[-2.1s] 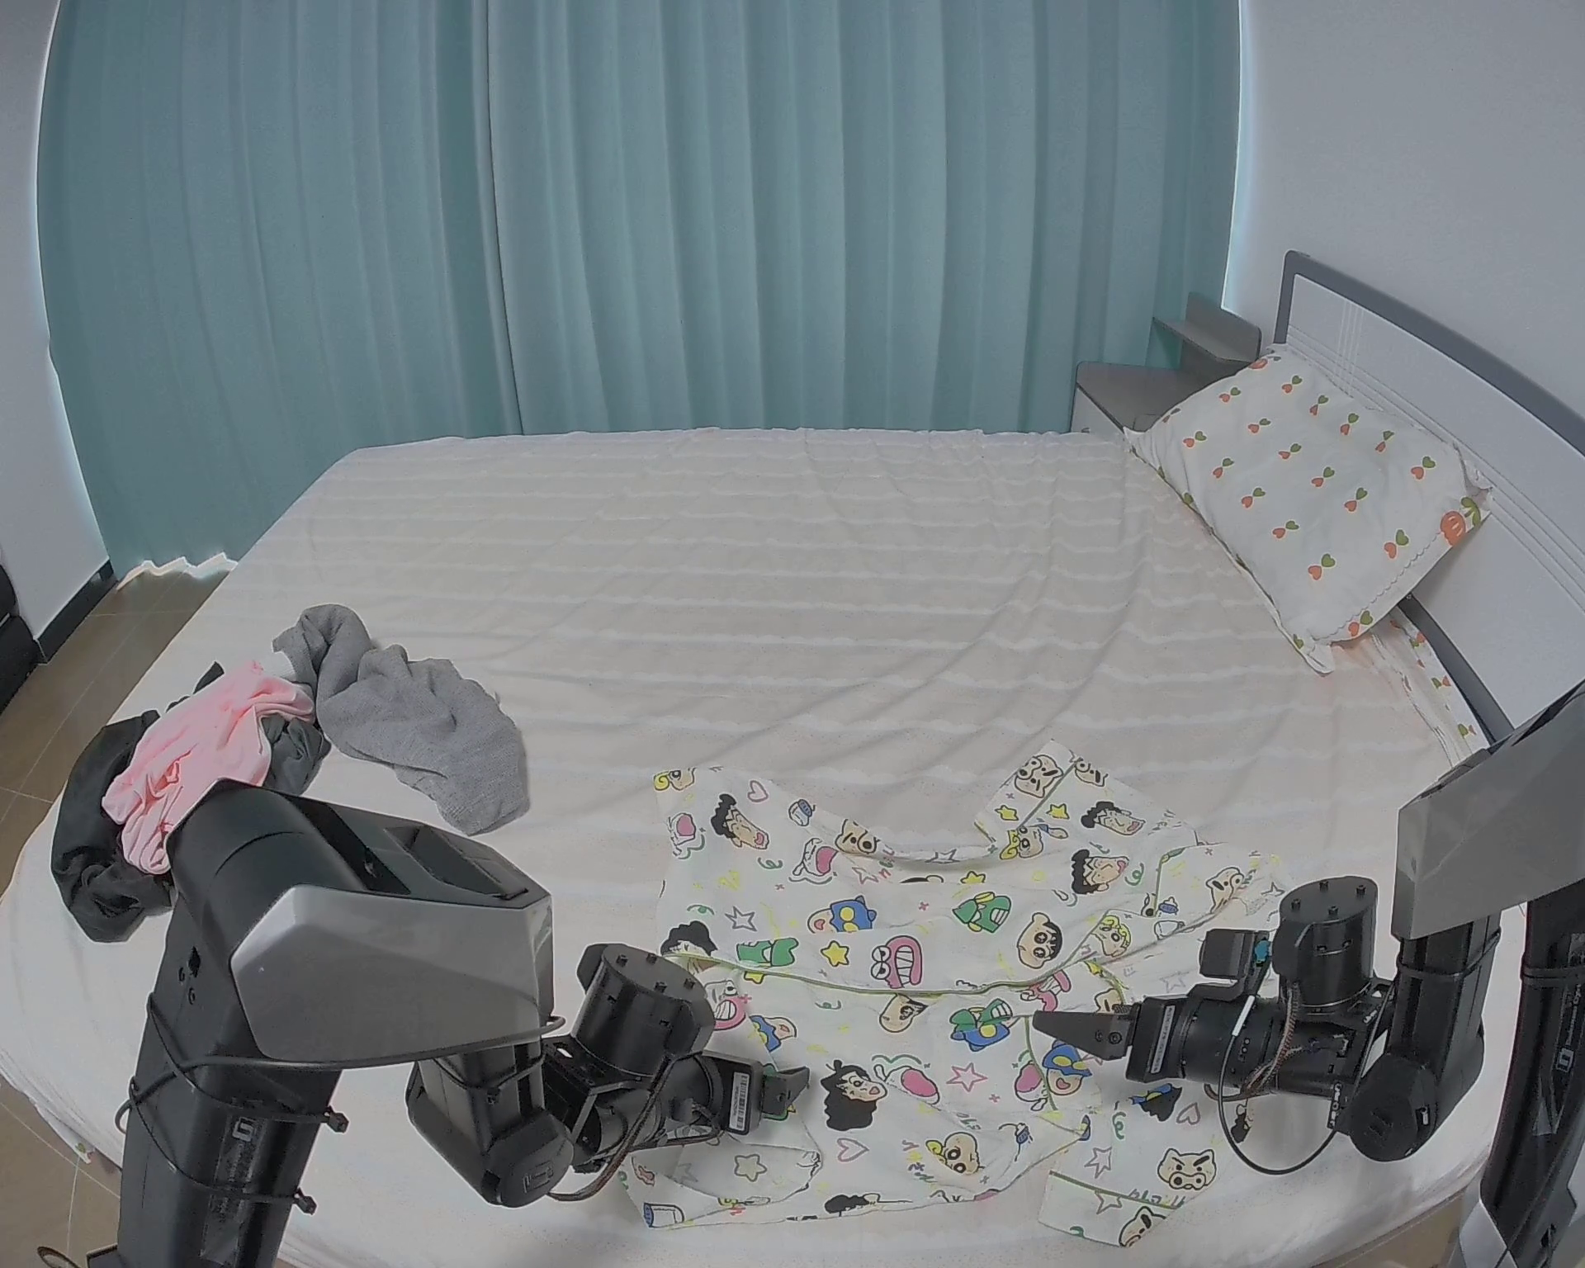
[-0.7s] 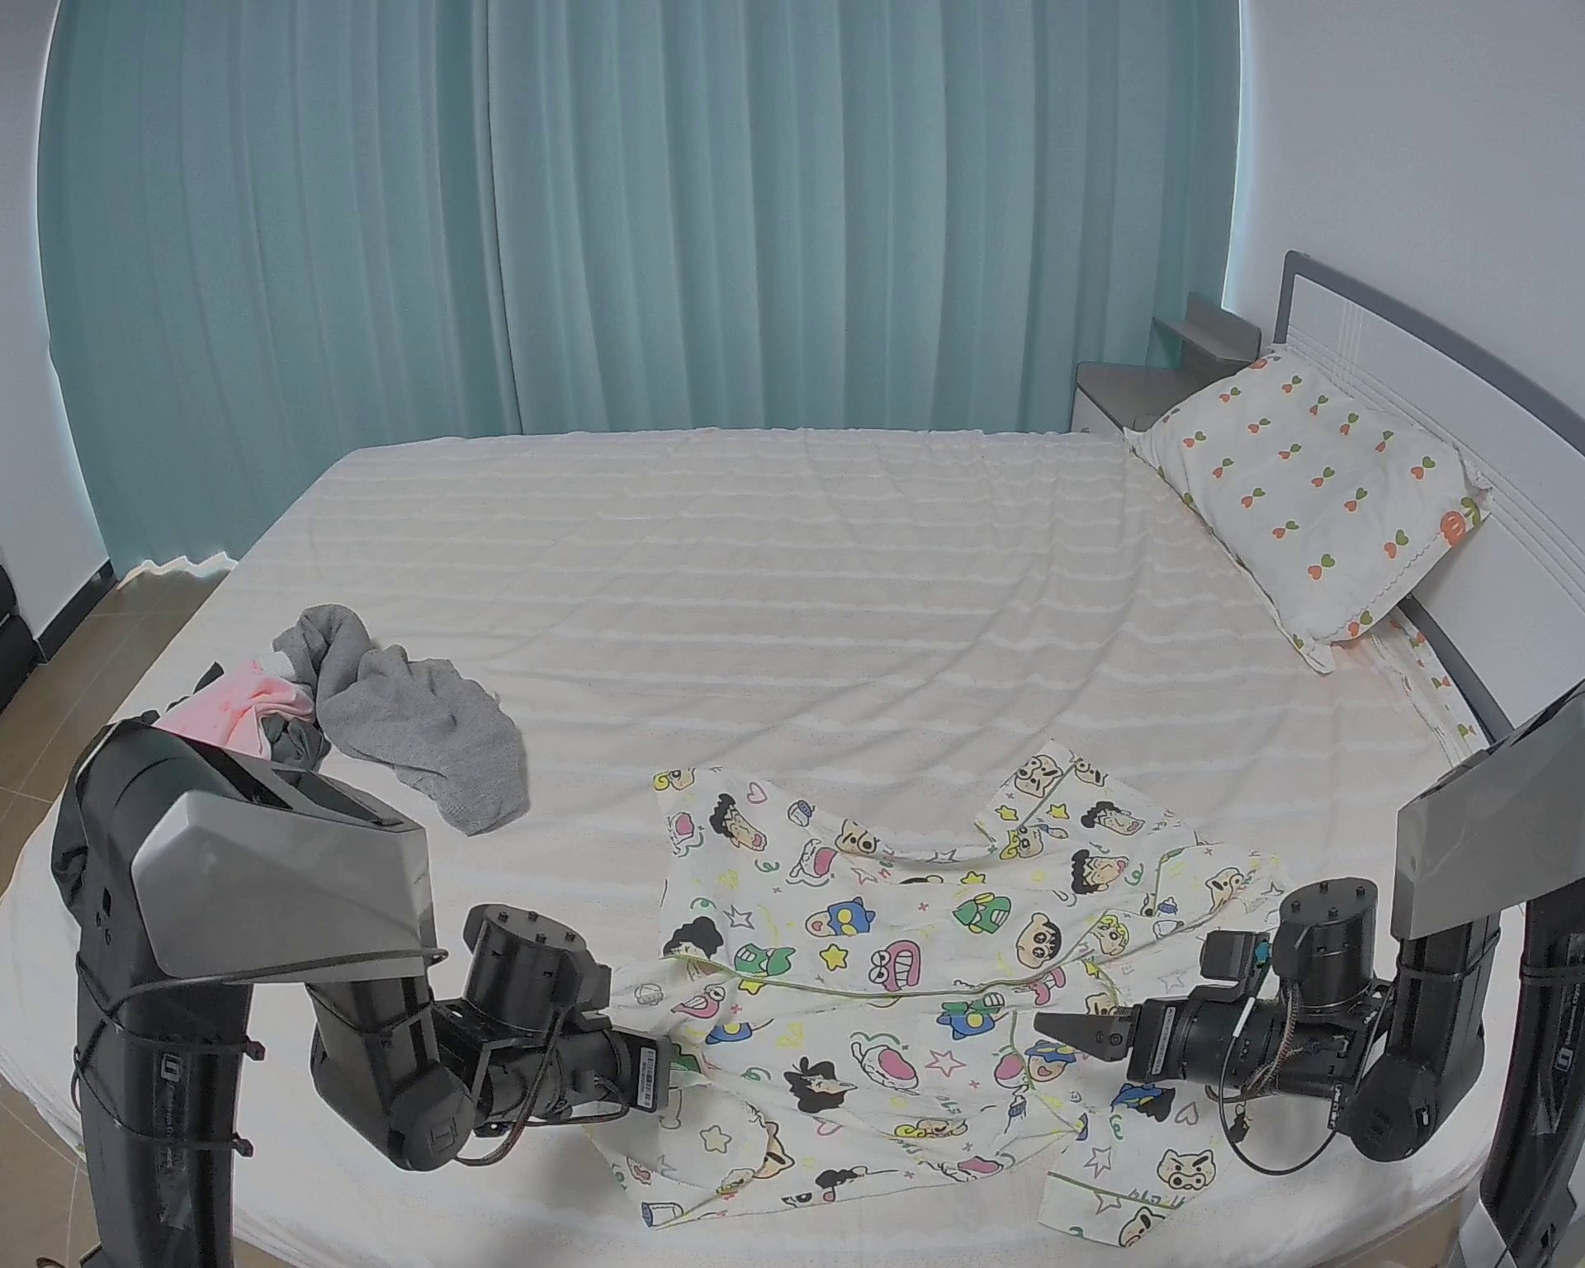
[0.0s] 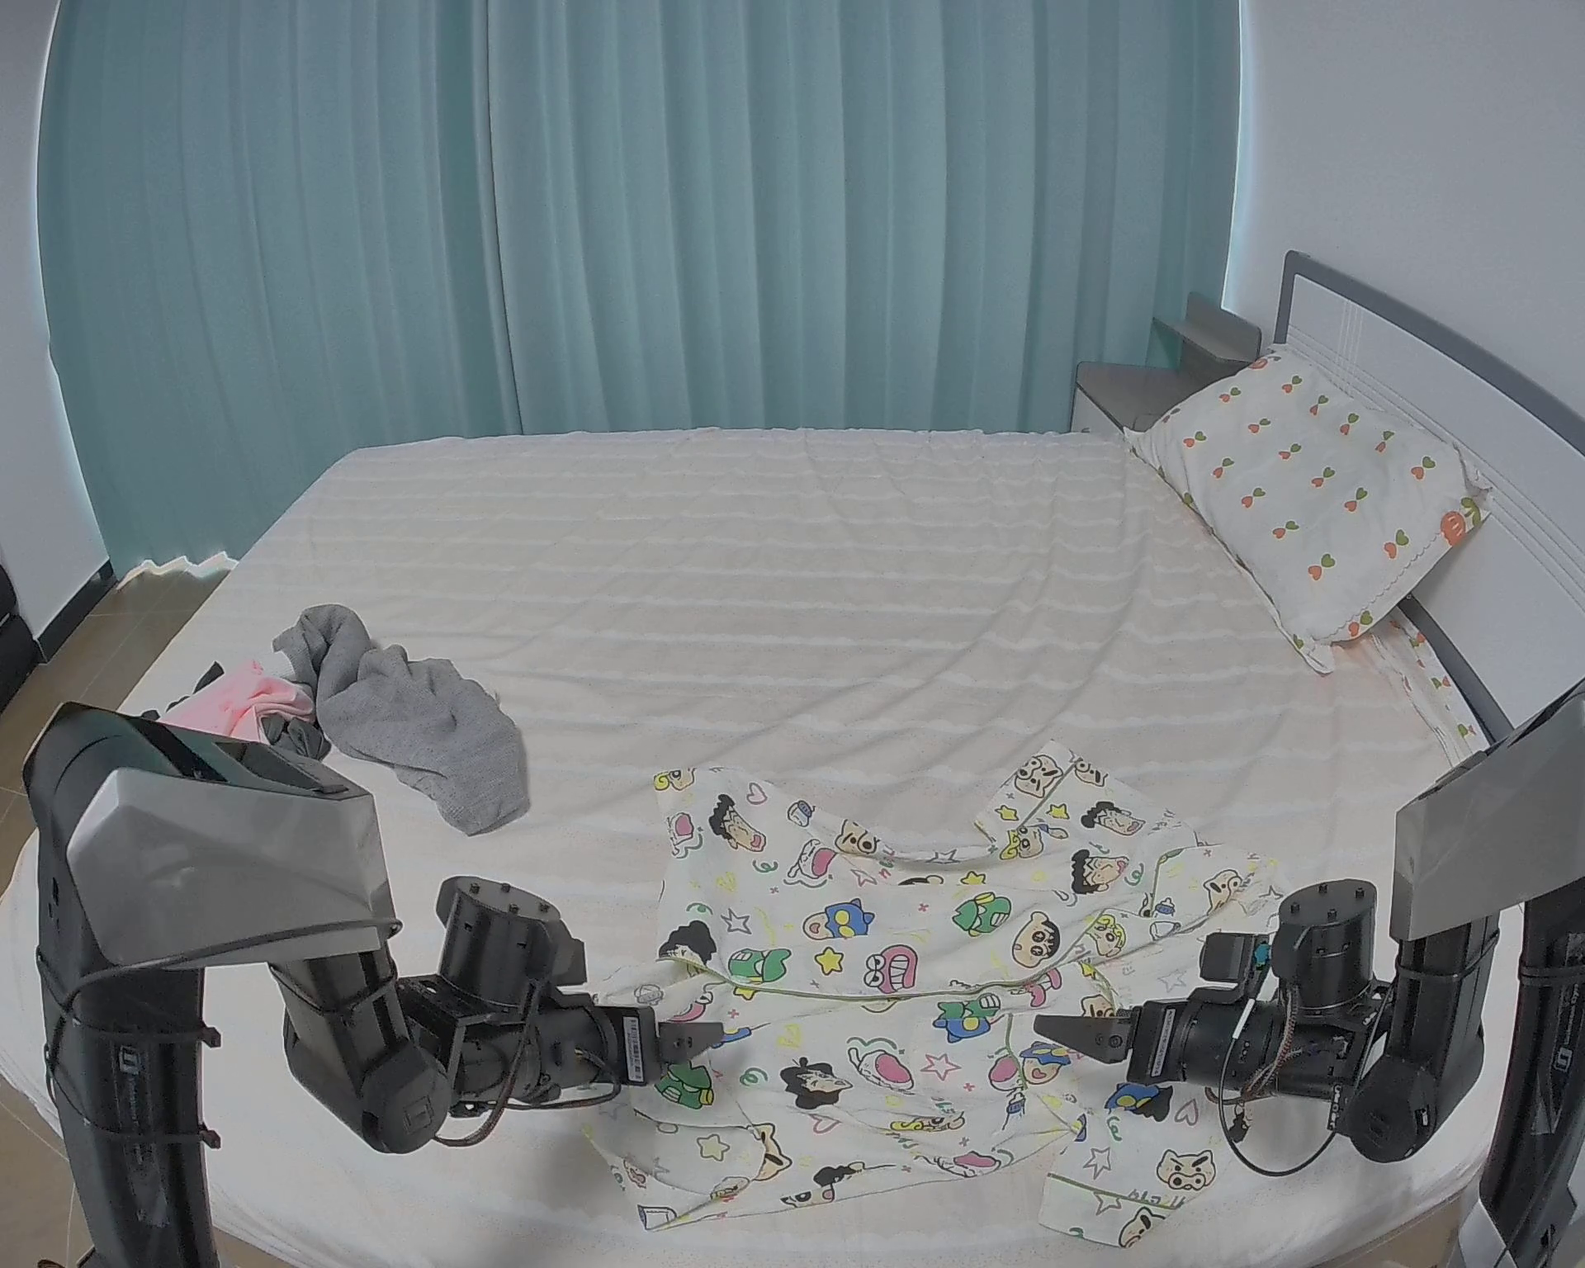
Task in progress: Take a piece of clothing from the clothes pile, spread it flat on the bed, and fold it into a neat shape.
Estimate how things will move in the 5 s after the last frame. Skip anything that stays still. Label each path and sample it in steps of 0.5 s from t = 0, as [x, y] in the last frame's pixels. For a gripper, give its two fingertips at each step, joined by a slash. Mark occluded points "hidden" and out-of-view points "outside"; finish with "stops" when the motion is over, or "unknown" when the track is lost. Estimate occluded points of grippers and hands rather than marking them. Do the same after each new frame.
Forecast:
white cartoon-print pajama shirt: [936, 1001] [936, 1001] [936, 1001] [929, 1004] [926, 1006] [926, 1004] [926, 1002] [920, 954] [915, 915] stops
robot's left gripper: [614, 1037]/[724, 1042] [690, 1077]/[810, 1119] [614, 1094]/[727, 1155] [526, 1084]/[642, 1141] [443, 1060]/[560, 1108] [520, 1072]/[646, 1106] [629, 1091]/[755, 1071] [628, 1130]/[749, 1096] [598, 1116]/[714, 1077] [579, 1120]/[699, 1098] [580, 1117]/[702, 1098]

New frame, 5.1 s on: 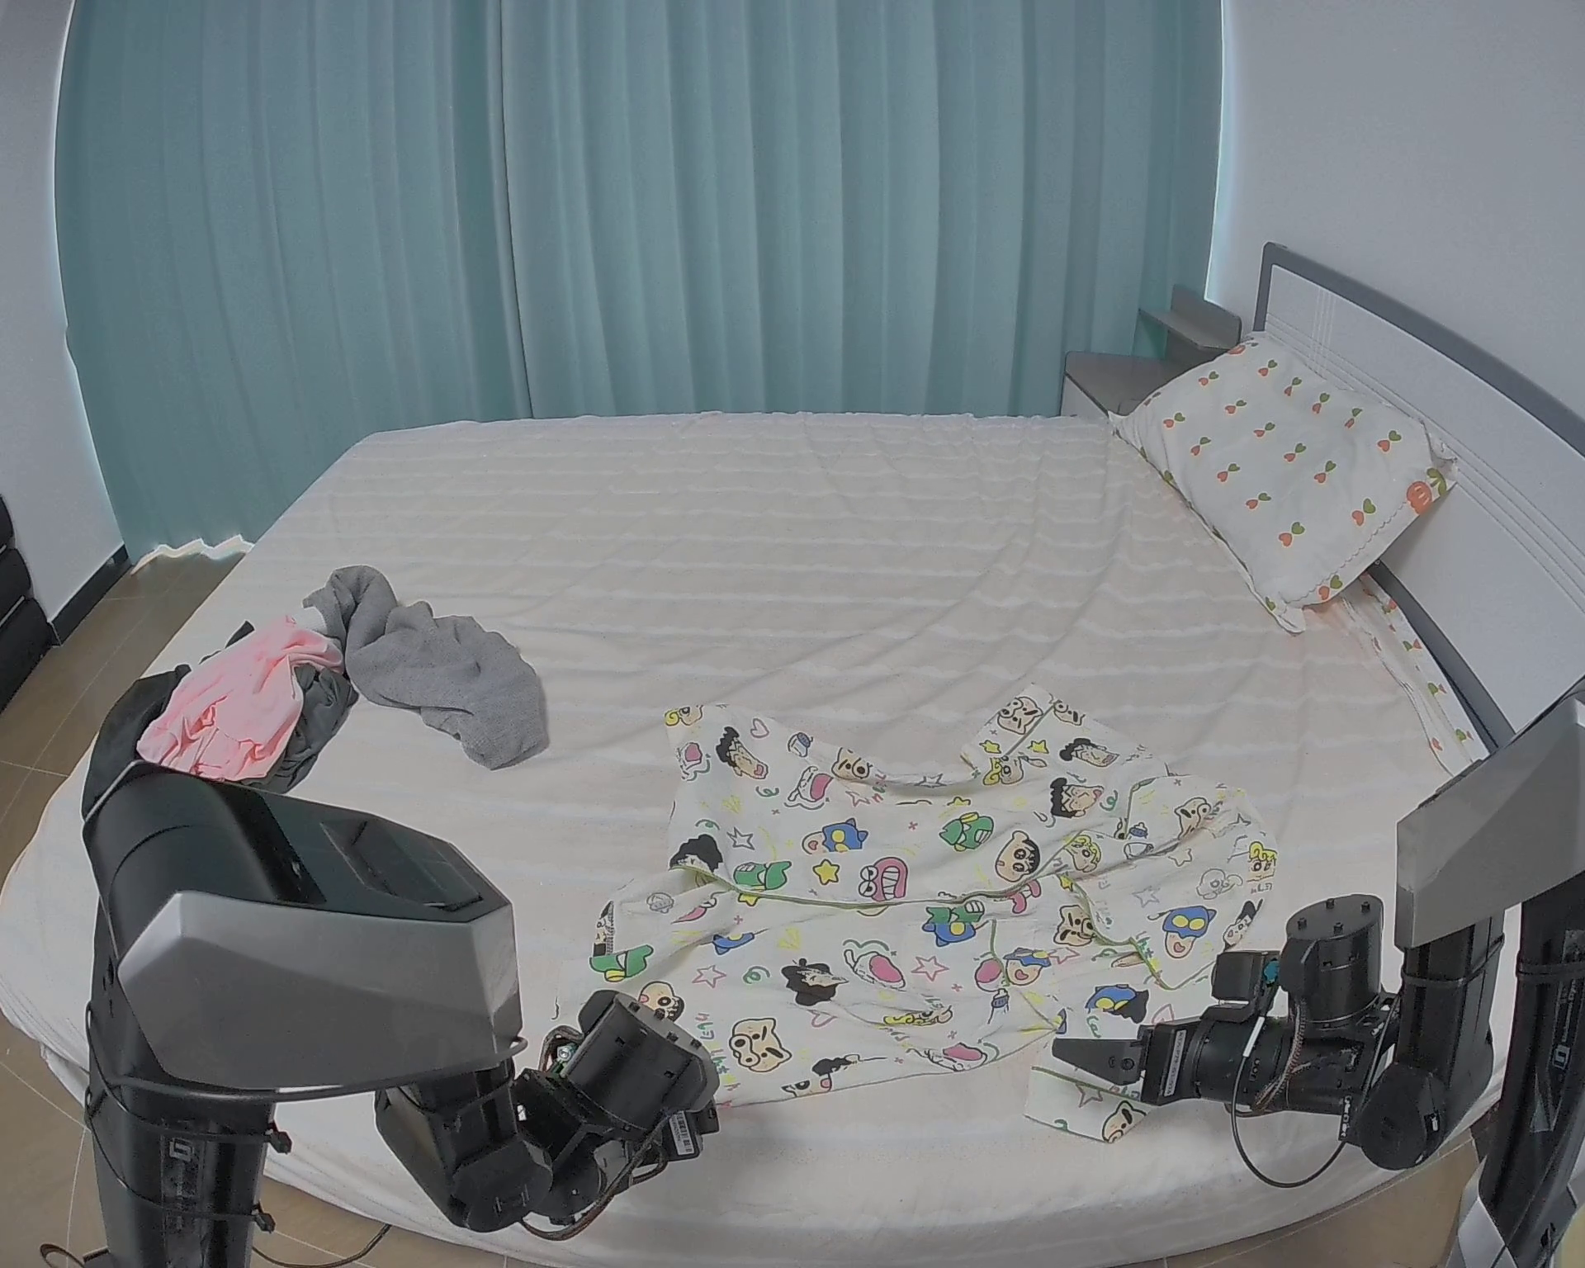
robot's left gripper: [579, 1116]/[702, 1100] [580, 1118]/[699, 1113] [622, 1129]/[628, 1129] [569, 1131]/[575, 1131] [572, 1106]/[607, 1104] [539, 1072]/[656, 1076] [566, 1069]/[649, 1079] [592, 1087]/[598, 1087] [560, 1076]/[565, 1077] [563, 1073]/[568, 1073] [558, 1087]/[563, 1087]
robot's right gripper: [1059, 1042]/[1141, 1031] [1058, 1042]/[1141, 1032] [1058, 1043]/[1141, 1032] [1059, 1043]/[1142, 1032] [1071, 1055]/[1157, 1044] [1071, 1062]/[1157, 1049] [1071, 1061]/[1157, 1048] [1107, 1044]/[1191, 1039] [1109, 1116]/[1194, 1102] [1070, 1128]/[1157, 1107] [1122, 1117]/[1127, 1116]

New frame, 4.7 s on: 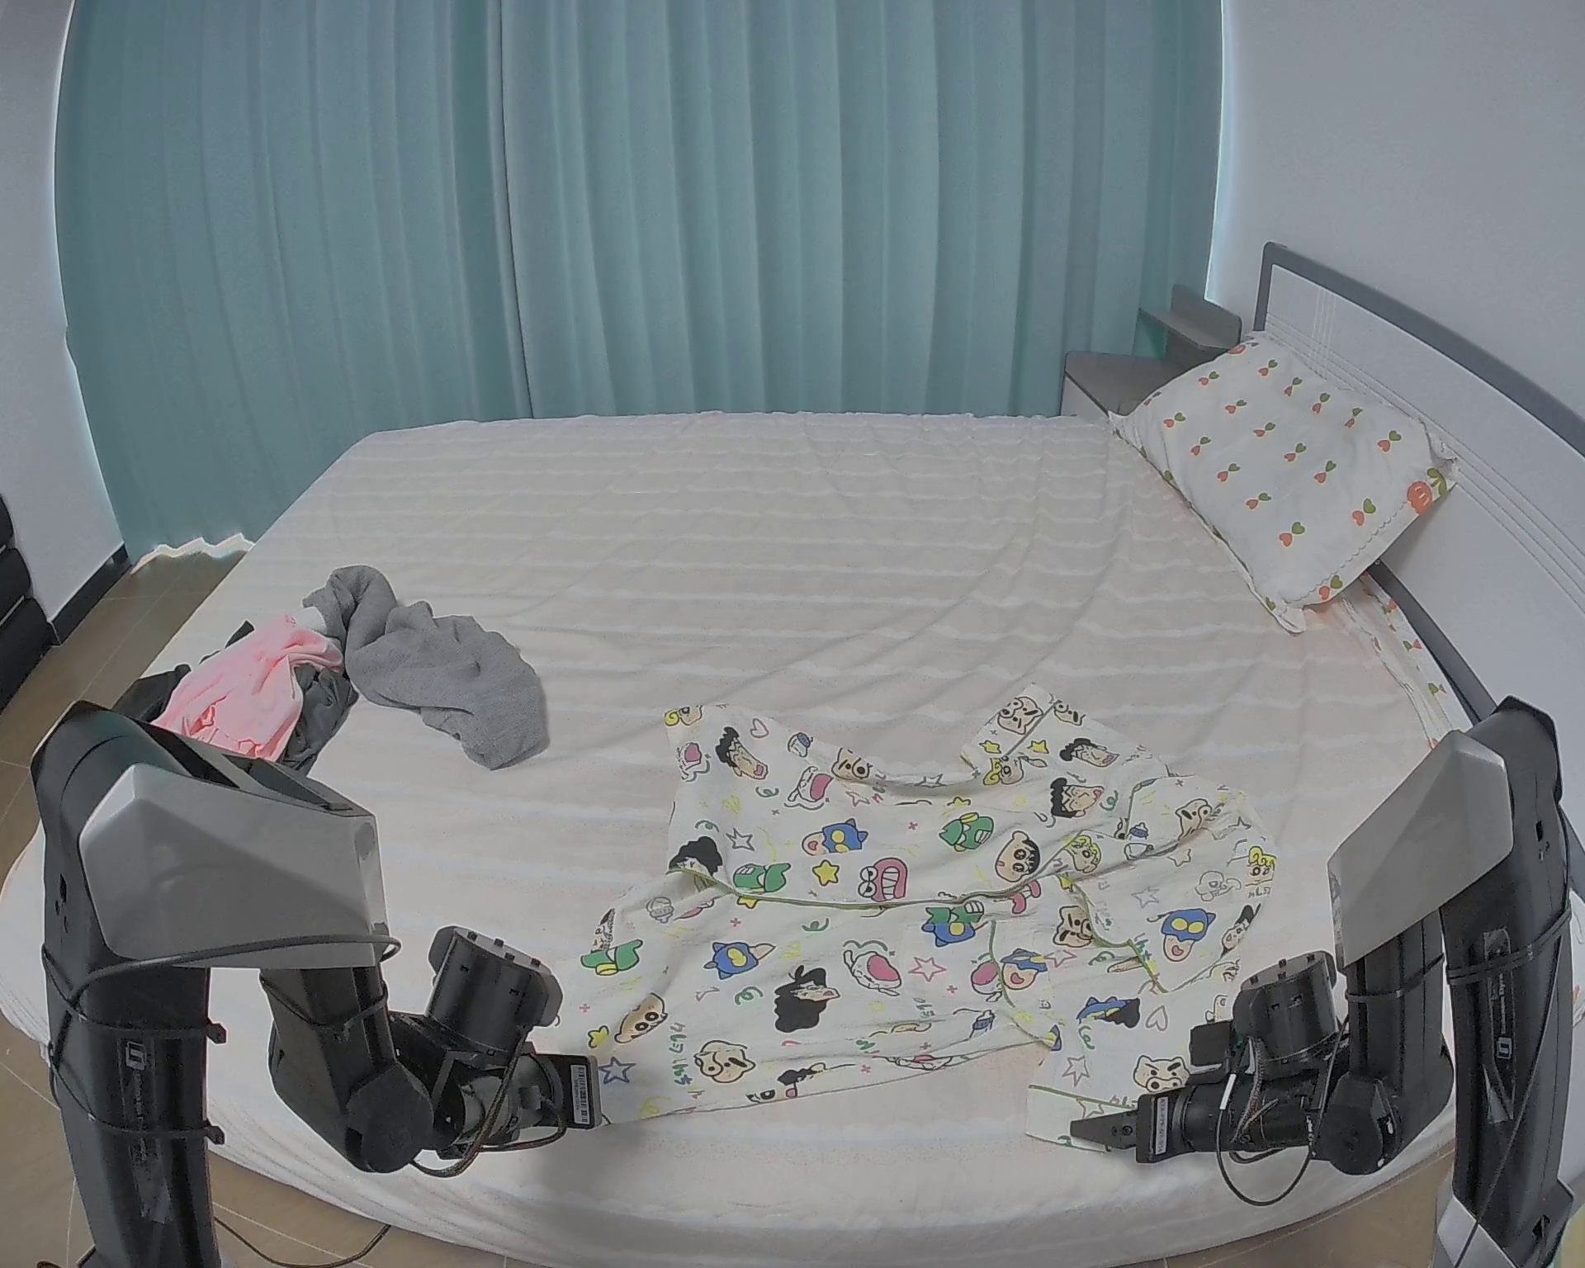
white cartoon-print pajama shirt: [906, 919] [906, 921] [912, 943] [916, 959] [918, 966] [917, 971] [919, 996] [921, 1035] stops
robot's left gripper: [562, 1077]/[568, 1078] [556, 1086]/[561, 1087] [543, 1105]/[549, 1106] [535, 1129]/[540, 1130] [536, 1123]/[541, 1124] [562, 1070]/[567, 1070] [648, 967]/[653, 966] [675, 944]/[680, 943] [718, 867]/[722, 863] [715, 914]/[719, 911] [686, 967]/[715, 941]
robot's right gripper: [1082, 1122]/[1143, 1108] [1133, 1122]/[1138, 1121] [1177, 1188]/[1182, 1186] [1196, 1202]/[1200, 1200] [1190, 1220]/[1231, 1200] [1133, 1112]/[1222, 1089] [1044, 972]/[1130, 970] [1048, 956]/[1131, 960] [1055, 893]/[1126, 917] [1054, 945]/[1126, 966] [1051, 955]/[1124, 975]

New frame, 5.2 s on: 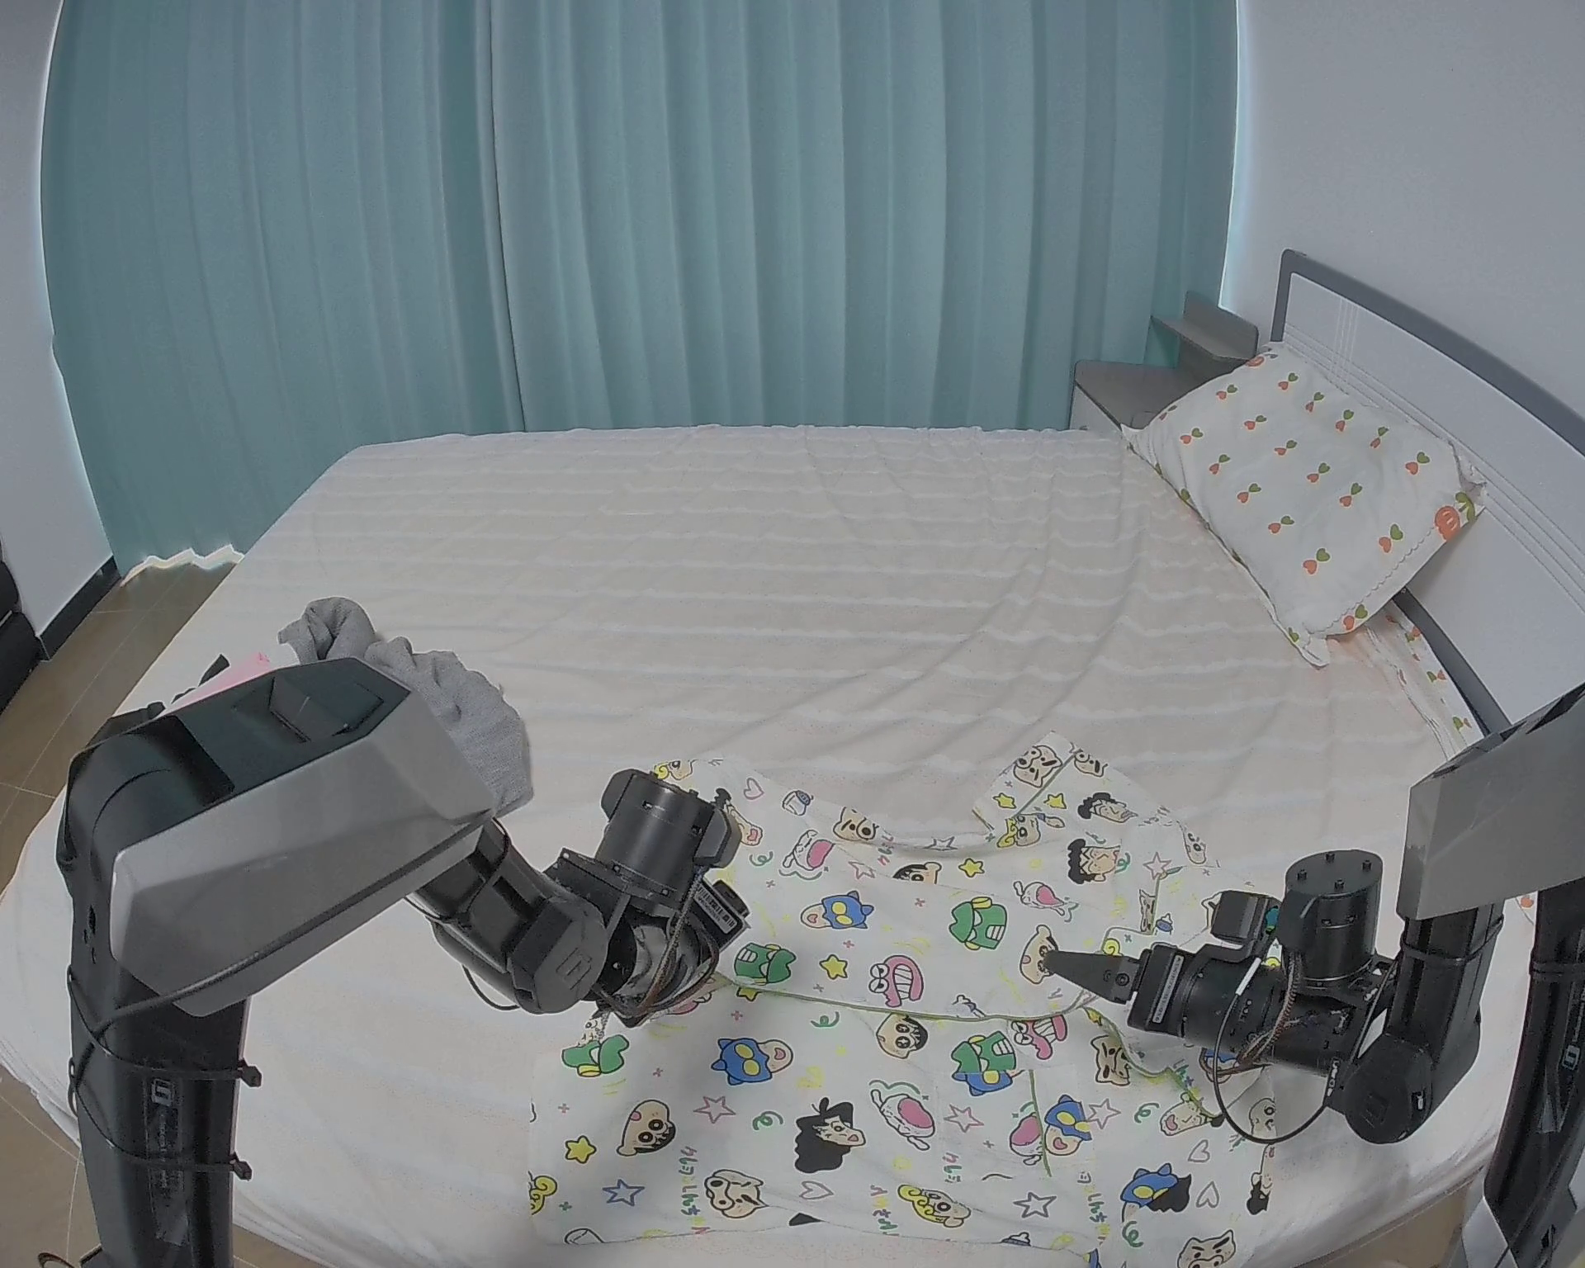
white cartoon-print pajama shirt: [921, 1035] [921, 1035] [921, 1035] [921, 1034] [919, 1028] [917, 1017] [909, 1011] stops
robot's left gripper: [655, 985]/[739, 908] [665, 971]/[755, 896] [671, 968]/[765, 900] [686, 951]/[754, 904] [680, 907]/[684, 904] [686, 858]/[691, 856] [663, 860]/[668, 859] [646, 850]/[652, 850] [607, 913]/[613, 914] [563, 936]/[681, 930] [638, 986]/[721, 925]
robot's right gripper: [1051, 957]/[1123, 976] [1051, 959]/[1124, 977] [1051, 960]/[1125, 977] [1050, 961]/[1124, 978] [1051, 963]/[1124, 981] [1048, 967]/[1119, 986] [1049, 976]/[1120, 995] [1048, 981]/[1119, 999] [1048, 983]/[1119, 1001] [1086, 954]/[1155, 974] [1149, 900]/[1218, 928]

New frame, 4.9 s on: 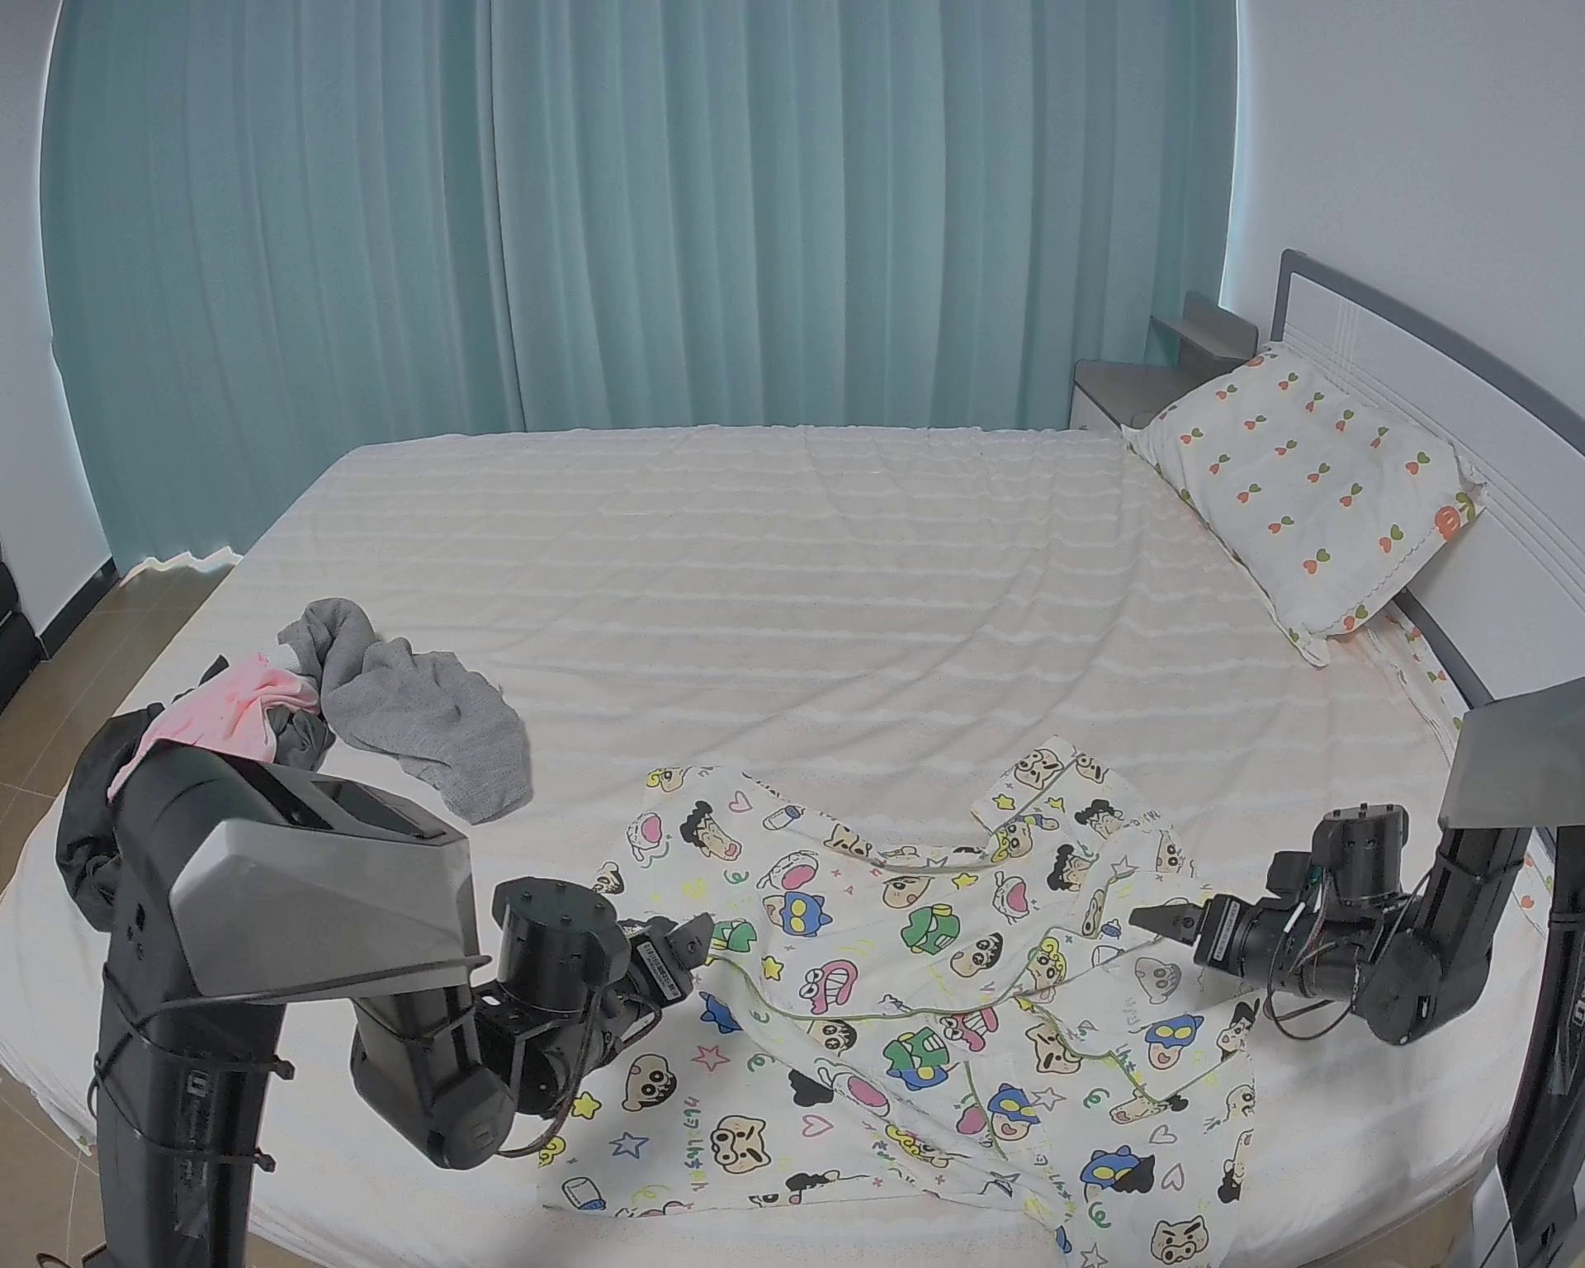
white cartoon-print pajama shirt: [904, 1018] [904, 1018] [904, 1018] [910, 1015] [917, 1012] [926, 1009] [932, 1012] [933, 1030] stops
robot's left gripper: [613, 970]/[707, 921] [649, 983]/[710, 909] [643, 1009]/[707, 938] [646, 1015]/[712, 945] [646, 1017]/[713, 948] [644, 1012]/[710, 941] [643, 1006]/[708, 935] [640, 1002]/[706, 930] [641, 1004]/[707, 934] [640, 1007]/[706, 937] [634, 1018]/[701, 948]
robot's right gripper: [1140, 913]/[1209, 941] [1187, 846]/[1252, 876] [1175, 878]/[1236, 905] [1197, 897]/[1201, 899] [1242, 852]/[1245, 854] [1270, 856]/[1273, 858] [1206, 798]/[1270, 835] [1116, 763]/[1190, 799] [1103, 739]/[1176, 776] [1095, 757]/[1169, 783] [1095, 786]/[1169, 807]

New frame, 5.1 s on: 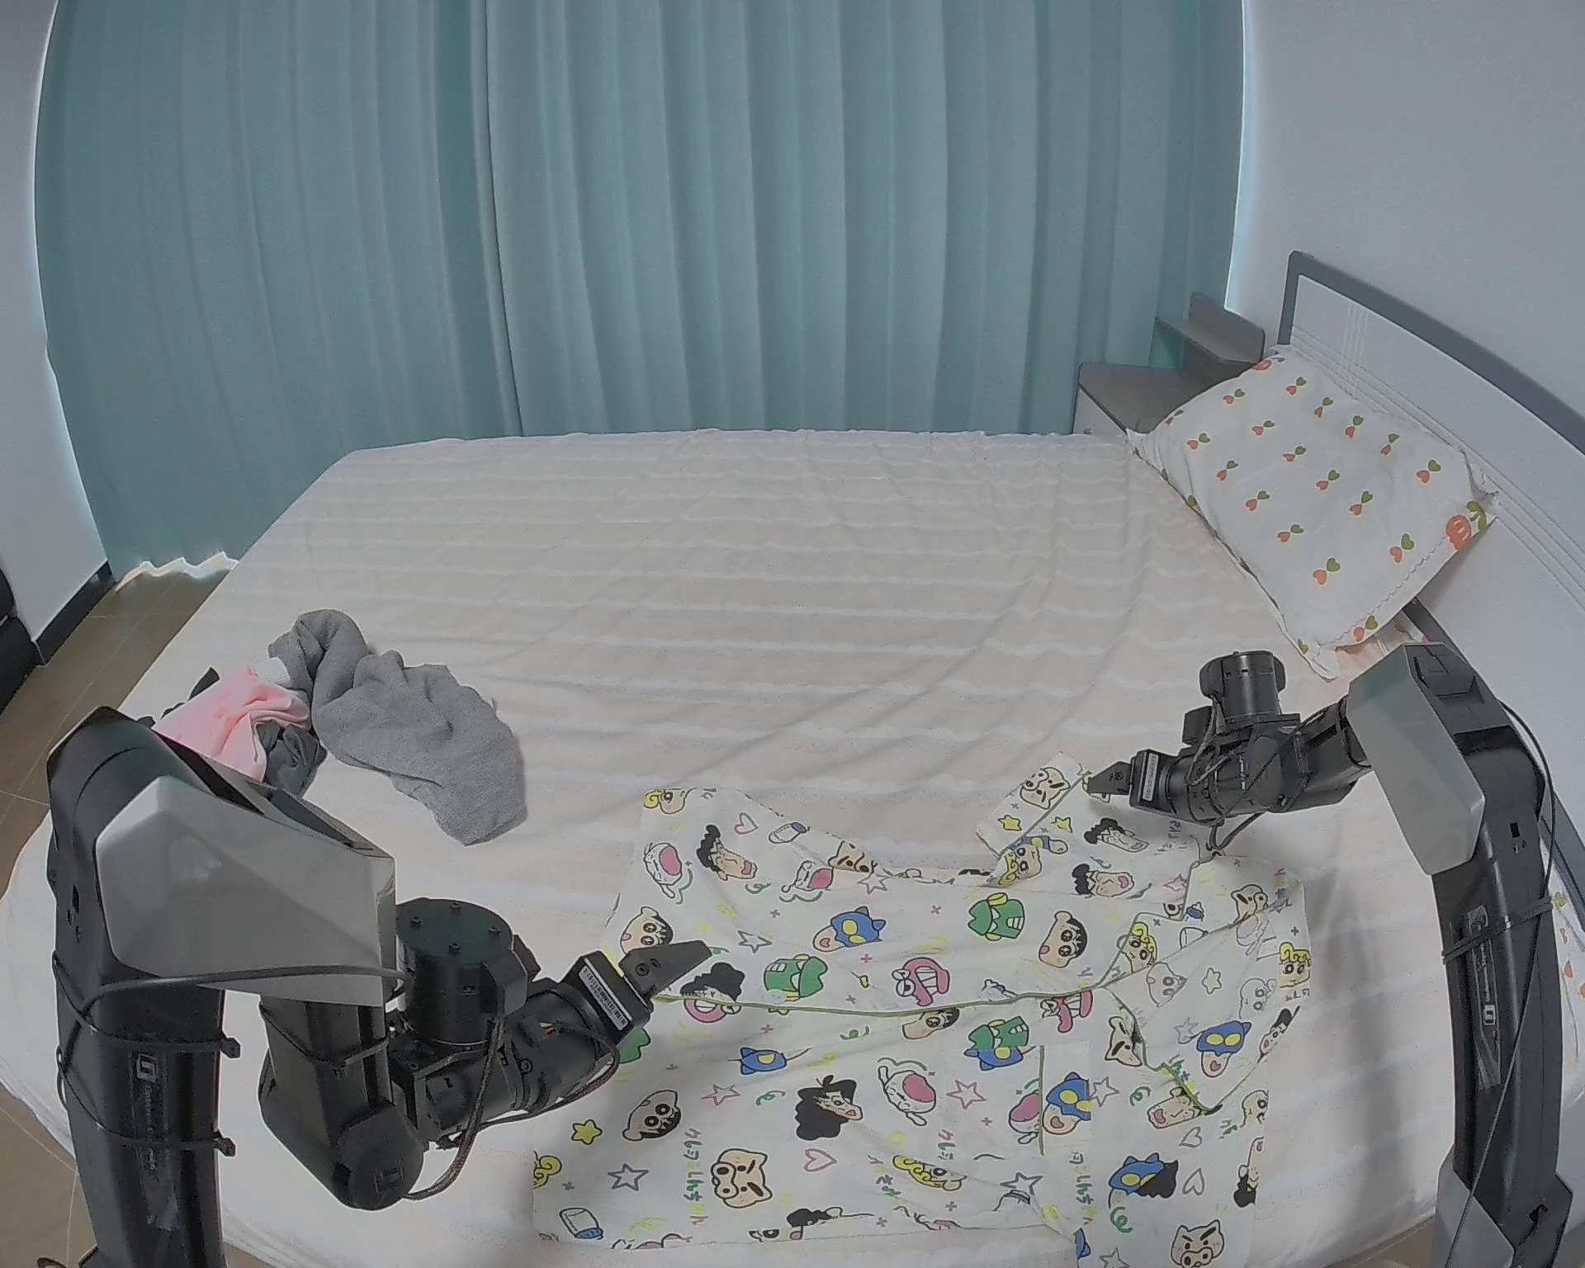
robot's right gripper: [1094, 789]/[1167, 809] [1115, 819]/[1121, 821] [1124, 774]/[1128, 775] [1142, 737]/[1145, 738] [1141, 740]/[1149, 744] [1080, 752]/[1151, 766] [1047, 777]/[1120, 775] [1071, 791]/[1089, 790] [1097, 758]/[1101, 758] [1091, 770]/[1120, 773] [1031, 785]/[1105, 790]

